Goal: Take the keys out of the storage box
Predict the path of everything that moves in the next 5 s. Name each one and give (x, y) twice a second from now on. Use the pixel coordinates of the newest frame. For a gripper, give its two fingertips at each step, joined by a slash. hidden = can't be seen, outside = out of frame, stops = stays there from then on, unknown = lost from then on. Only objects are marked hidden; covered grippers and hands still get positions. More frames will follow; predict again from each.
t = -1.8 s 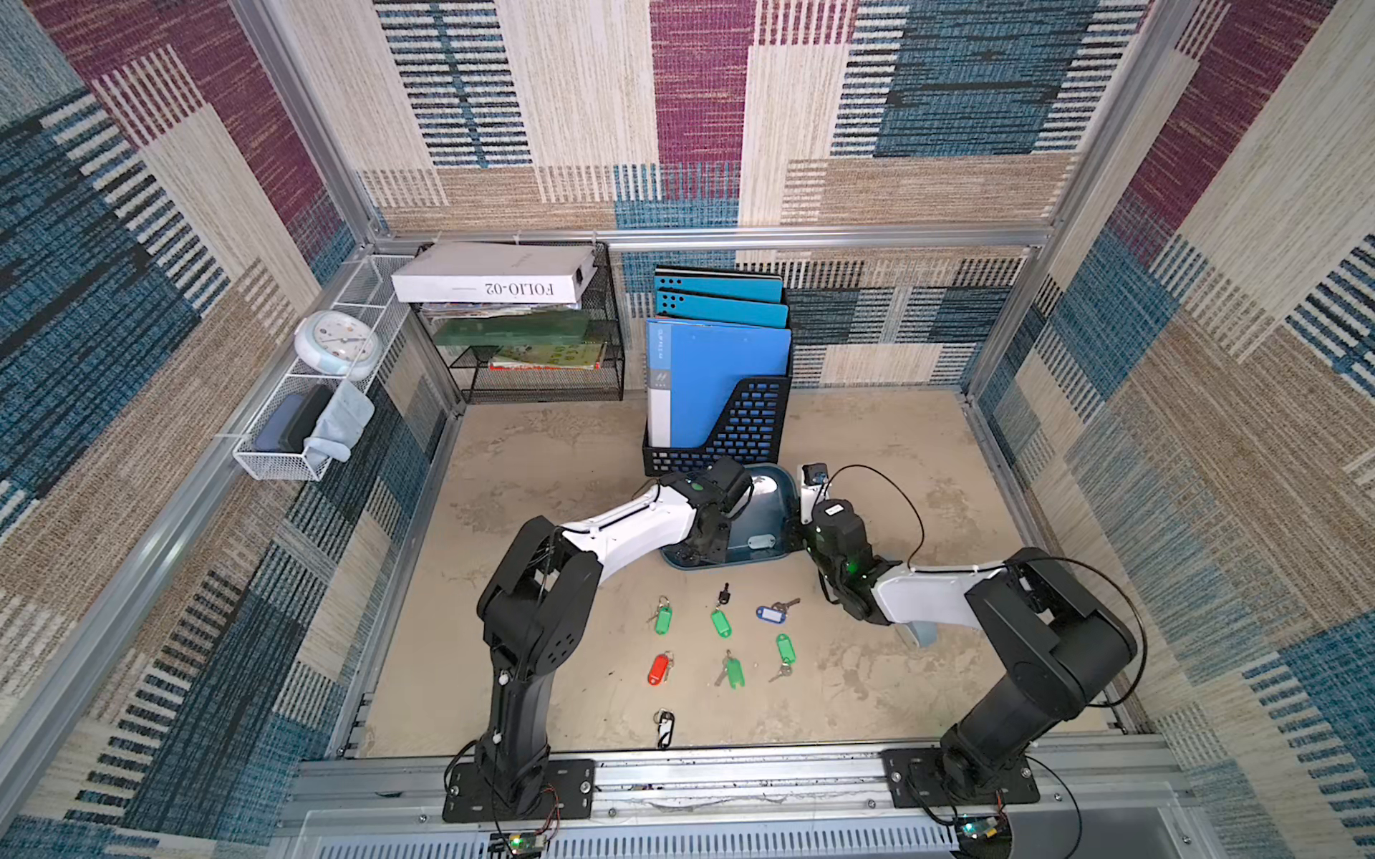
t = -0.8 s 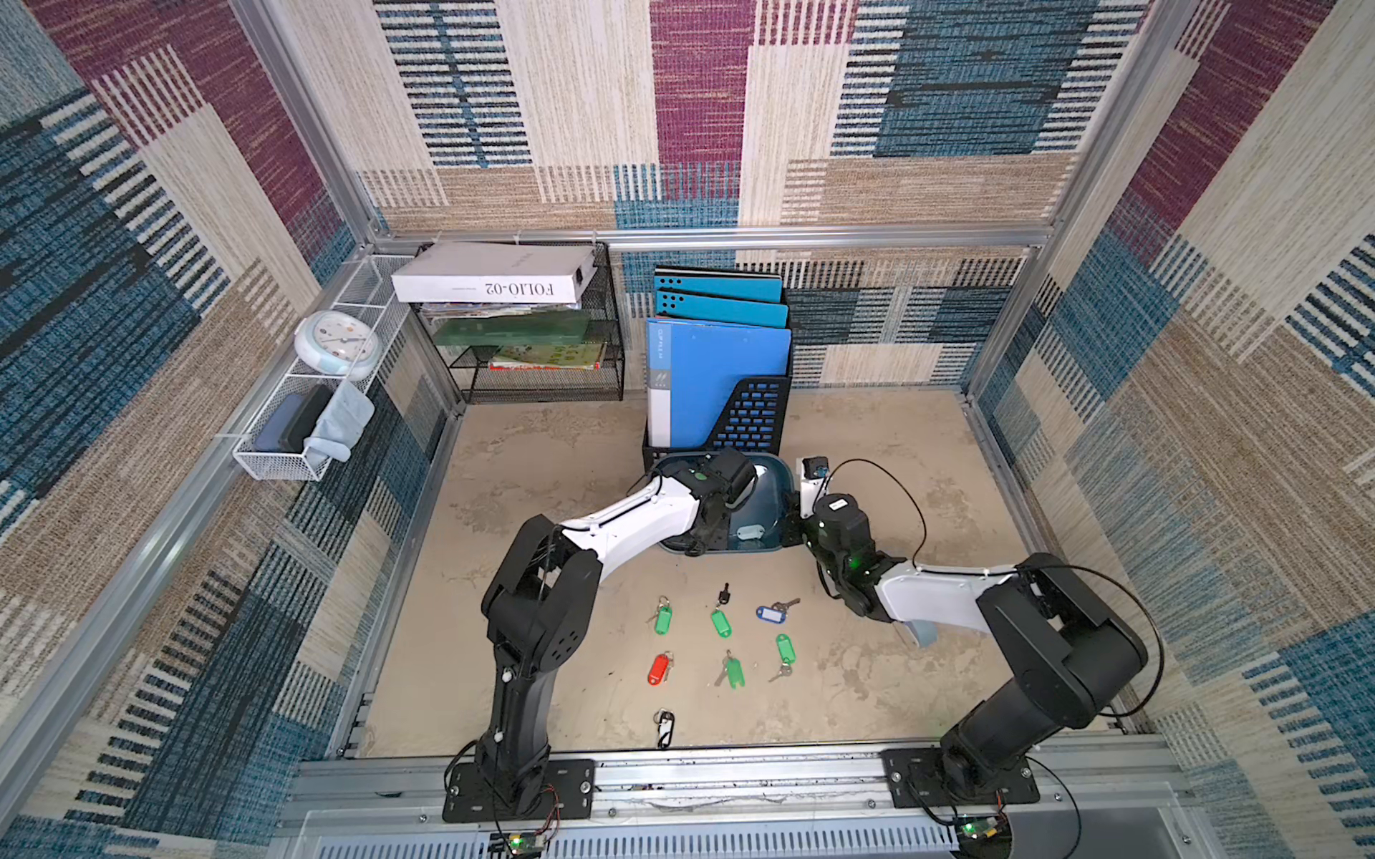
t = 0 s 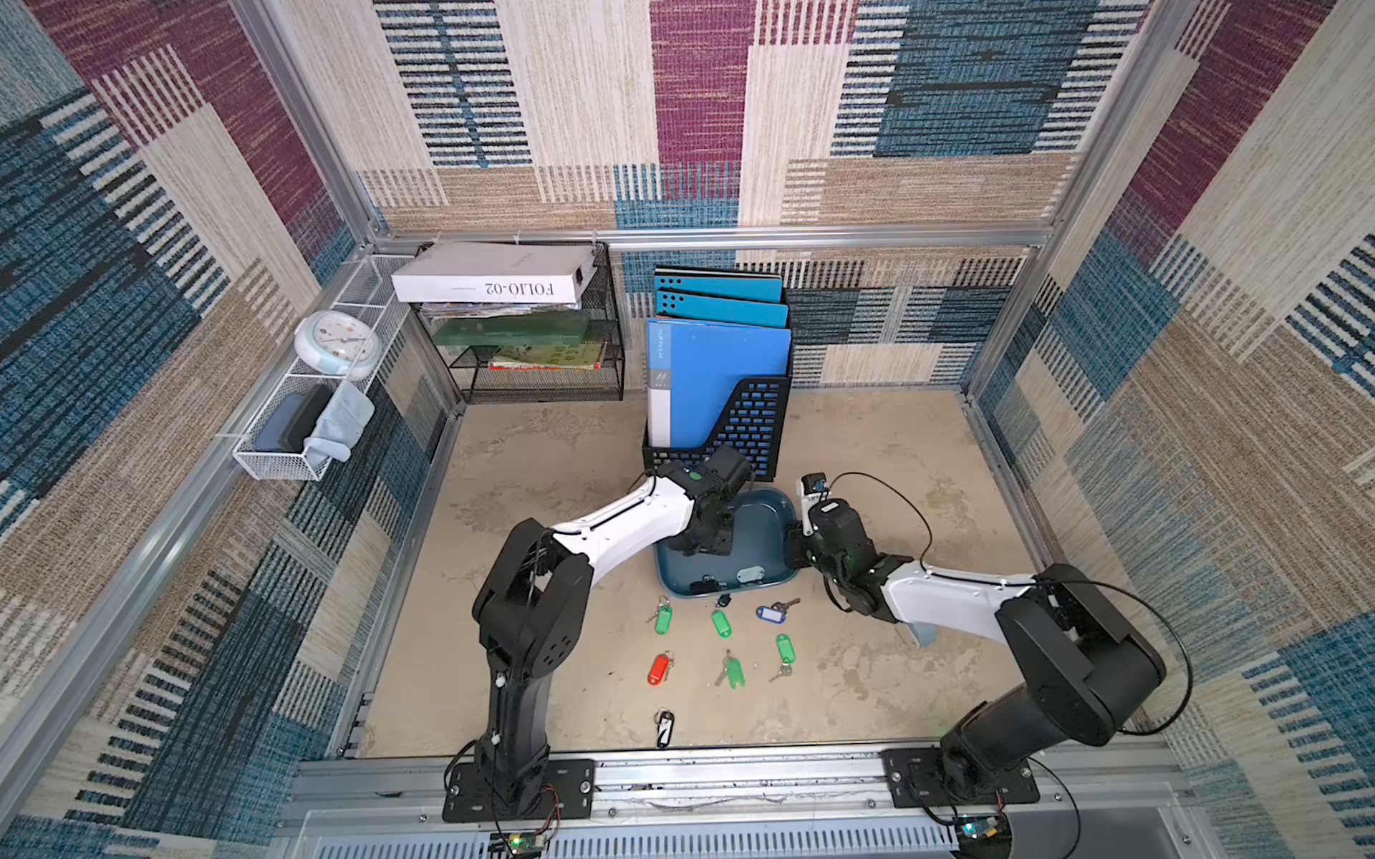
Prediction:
key with black tag: (707, 584) (709, 576) hidden (705, 565) hidden hidden hidden (696, 554) (693, 557) (683, 567) (681, 570)
robot's left gripper: (690, 542)/(720, 545) (708, 549)/(738, 550) (701, 551)/(740, 554) (717, 557)/(733, 559) (712, 535)/(714, 535) (660, 524)/(690, 524) (610, 533)/(655, 524) stops
robot's right gripper: (788, 525)/(791, 524) (787, 518)/(790, 517) (788, 502)/(791, 502) (785, 507)/(788, 507) (772, 498)/(796, 499) (730, 500)/(767, 493) (690, 532)/(726, 524) (700, 534)/(727, 530) (712, 546)/(748, 536) (714, 543)/(730, 539) (699, 573)/(738, 561)

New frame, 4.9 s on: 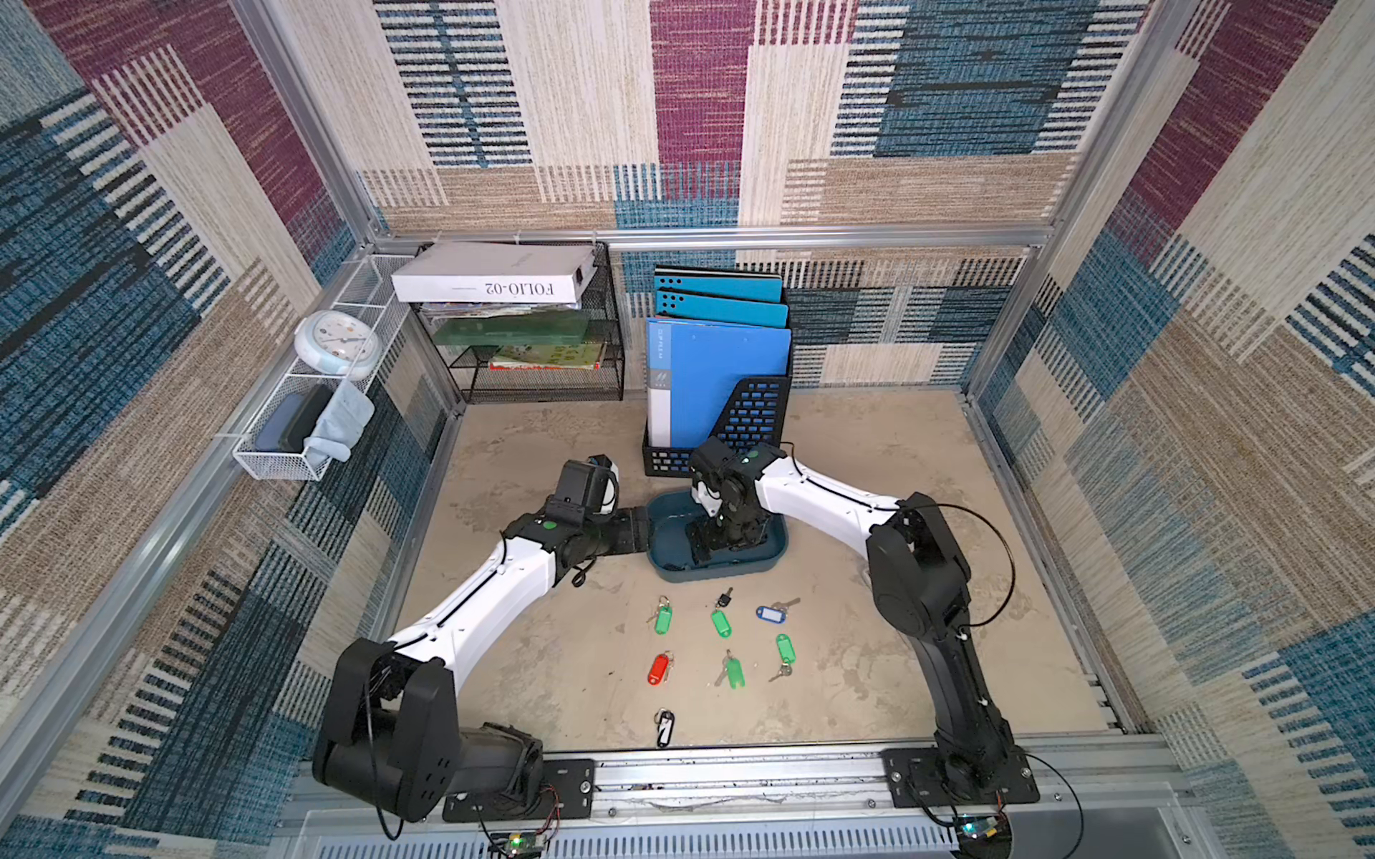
robot's left gripper: (609, 534)/(653, 528) (612, 536)/(655, 529) (609, 536)/(653, 528) (614, 537)/(657, 529) (612, 536)/(655, 527) (609, 536)/(653, 528) (609, 532)/(653, 524) (608, 524)/(652, 518) (605, 505)/(651, 501) (606, 527)/(649, 517) (640, 540)/(660, 534)
robot's right gripper: (695, 562)/(734, 550) (715, 578)/(740, 570) (734, 559)/(736, 558) (702, 554)/(732, 544) (718, 546)/(726, 544) (713, 521)/(714, 521) (700, 517)/(726, 510) (698, 533)/(741, 521) (694, 513)/(722, 507) (706, 519)/(750, 507) (723, 536)/(768, 525)

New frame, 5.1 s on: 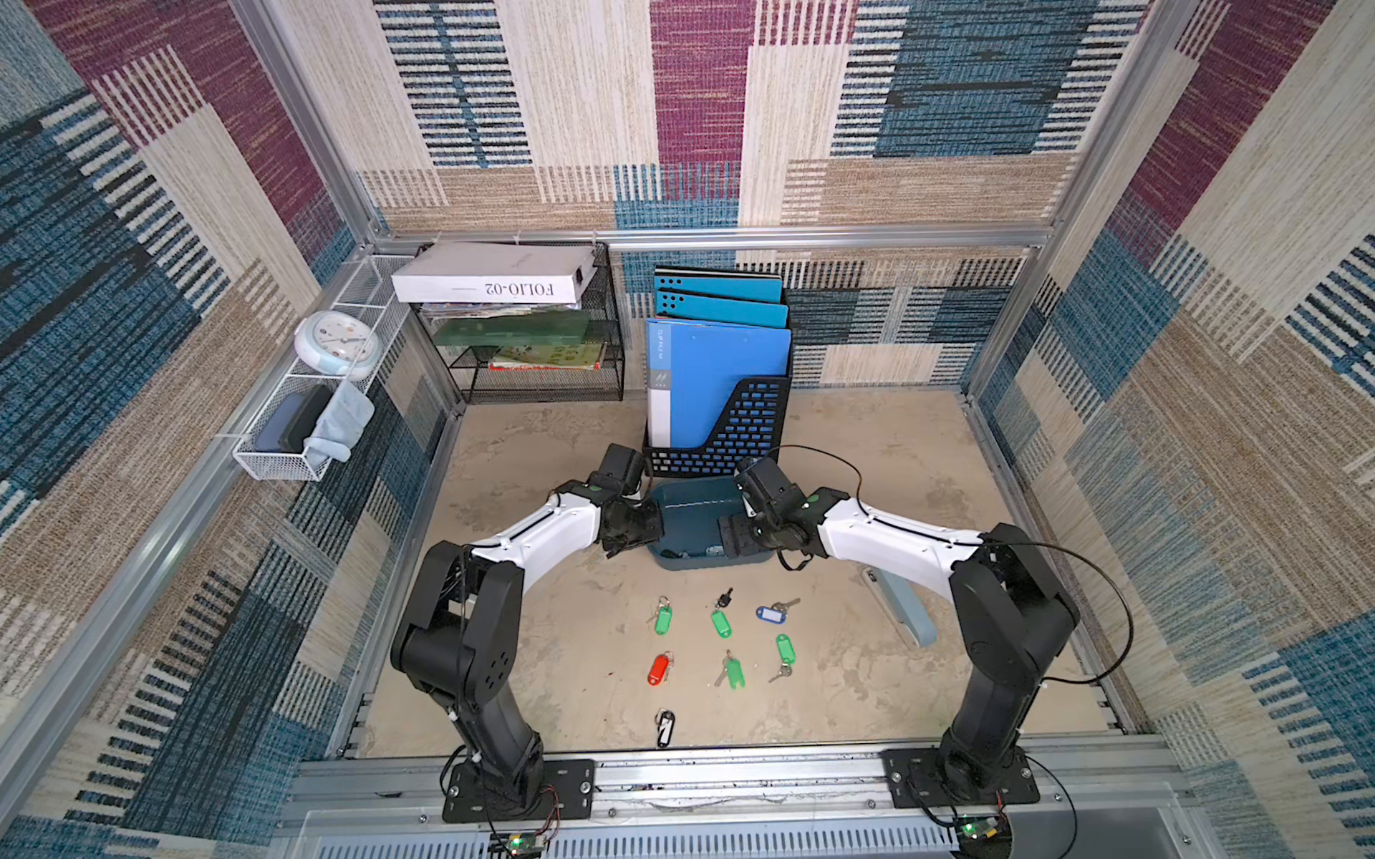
teal storage box: (713, 522) (720, 518) (725, 514) (730, 511) (735, 508) (737, 505) (738, 502) (730, 497) (717, 495) (716, 508) (715, 511)
key with black tag: (679, 554) (681, 548) (683, 541) (686, 534) (690, 528) (700, 526) (710, 524) (718, 523) (733, 548) (743, 648) (737, 706)
robot's left gripper: (647, 536)/(659, 532) (654, 525)/(657, 524) (664, 518)/(667, 518) (665, 516)/(669, 516) (666, 512)/(669, 513) (665, 511)/(668, 512) (670, 508)/(673, 508) (664, 505)/(667, 505) (653, 510)/(657, 509) (644, 521)/(658, 516) (630, 524)/(663, 514)
robot's right gripper: (722, 537)/(768, 526) (719, 541)/(765, 530) (713, 534)/(752, 526) (721, 545)/(762, 539) (689, 538)/(723, 533) (691, 529)/(715, 523) (724, 522)/(724, 522) (730, 511)/(731, 511) (746, 532)/(747, 531) (738, 636)/(739, 635) (739, 694)/(740, 693)

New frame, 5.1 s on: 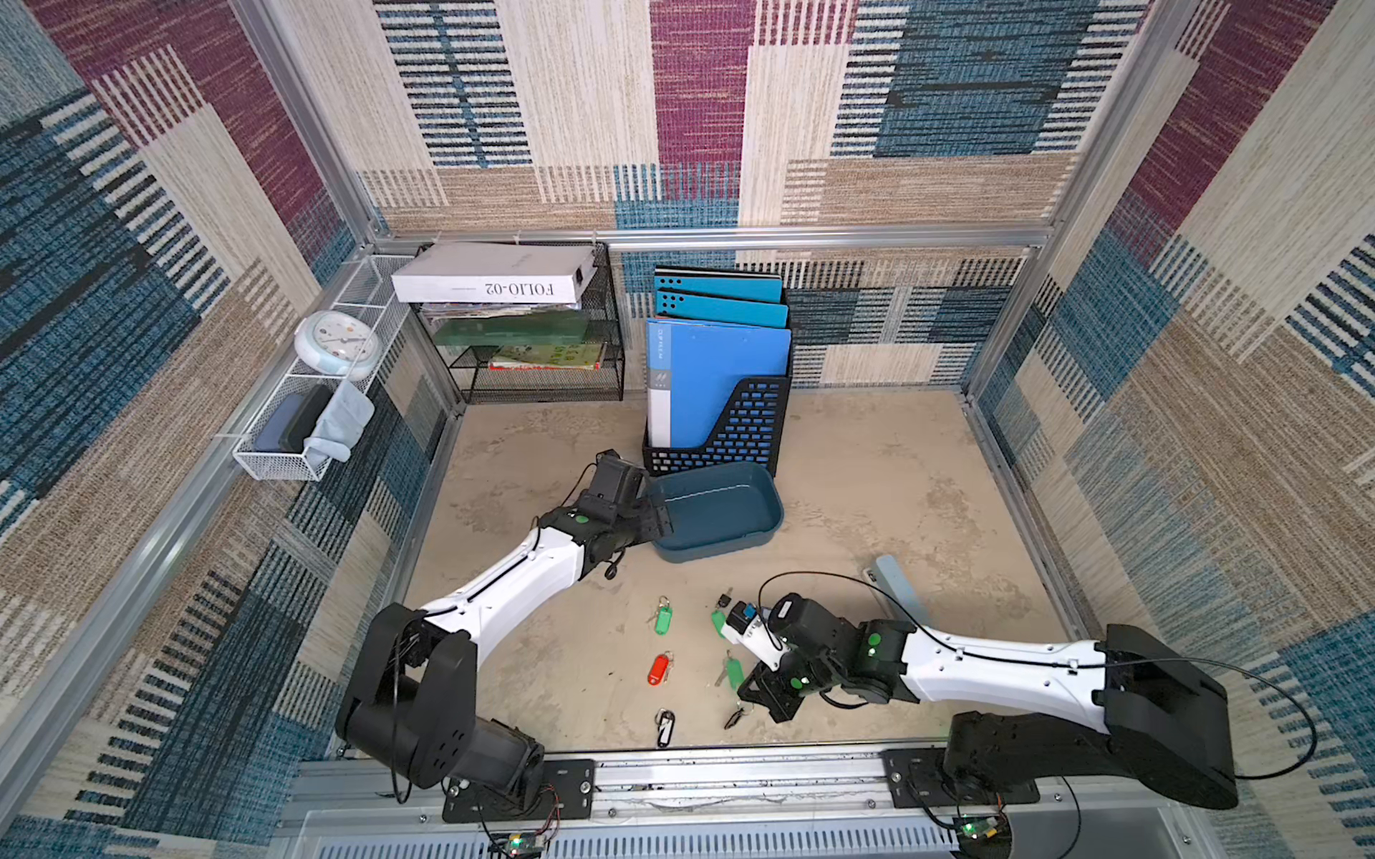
robot's left gripper: (621, 526)/(666, 513) (615, 532)/(665, 518) (617, 533)/(663, 522) (648, 530)/(662, 527) (657, 522)/(661, 521) (658, 518)/(662, 518) (664, 511)/(668, 511) stops
robot's right gripper: (740, 696)/(740, 695) (739, 702)/(740, 701) (720, 671)/(749, 640) (732, 540)/(787, 524) (710, 533)/(760, 525) (717, 536)/(751, 535) (728, 533)/(762, 534) (712, 521)/(749, 519) (744, 536)/(782, 532) (740, 540)/(772, 540) (710, 532)/(729, 532)

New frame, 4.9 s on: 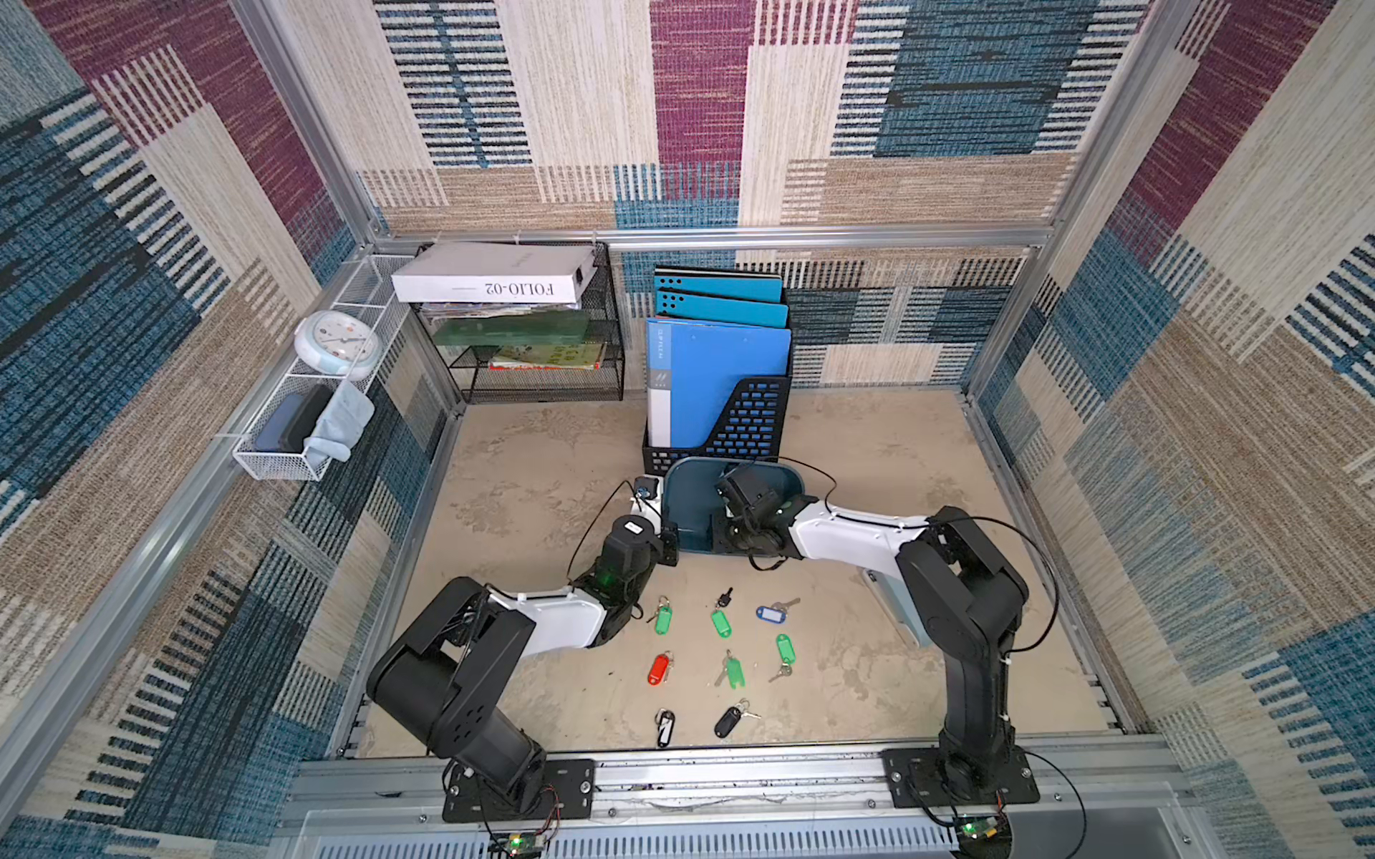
robot's left gripper: (665, 510)/(669, 511) (665, 511)/(669, 511) (666, 507)/(670, 508) (654, 504)/(658, 504) (653, 540)/(657, 539) (650, 546)/(658, 545) (626, 550)/(664, 543) (589, 545)/(643, 535) (499, 593)/(562, 574) (486, 574)/(547, 563) (519, 534)/(575, 531)
robot's right gripper: (709, 534)/(729, 533) (723, 532)/(727, 532) (723, 517)/(724, 517) (755, 555)/(756, 554) (780, 681)/(782, 681) (803, 719)/(805, 719) (789, 715)/(790, 715) (760, 698)/(800, 687) (877, 557)/(940, 569) (856, 532)/(916, 533) (895, 523)/(954, 526)

